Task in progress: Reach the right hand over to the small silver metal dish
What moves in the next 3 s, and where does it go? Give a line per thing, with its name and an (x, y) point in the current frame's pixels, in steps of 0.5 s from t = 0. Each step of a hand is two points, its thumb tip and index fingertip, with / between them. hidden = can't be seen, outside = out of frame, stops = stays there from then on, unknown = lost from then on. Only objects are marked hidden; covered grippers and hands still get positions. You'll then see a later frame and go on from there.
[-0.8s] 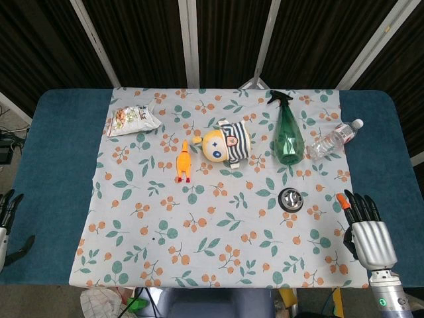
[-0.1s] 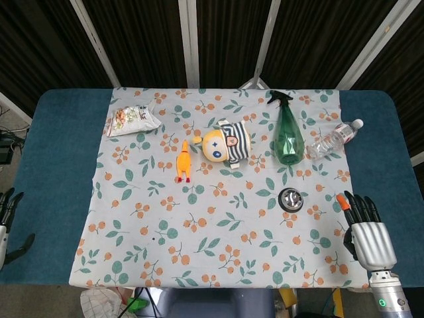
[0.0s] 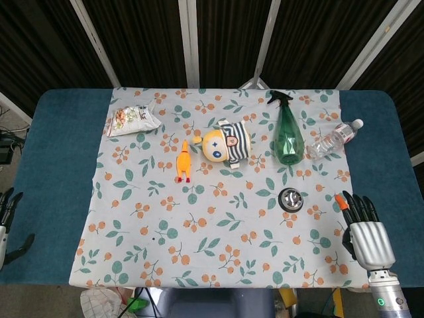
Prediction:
right robot hand: (348, 228)/(337, 196) (320, 215)/(307, 185) (290, 204)/(279, 178) (284, 198)/(275, 175) (285, 201)/(276, 179) (286, 202)/(276, 181) (296, 197)/(283, 166)

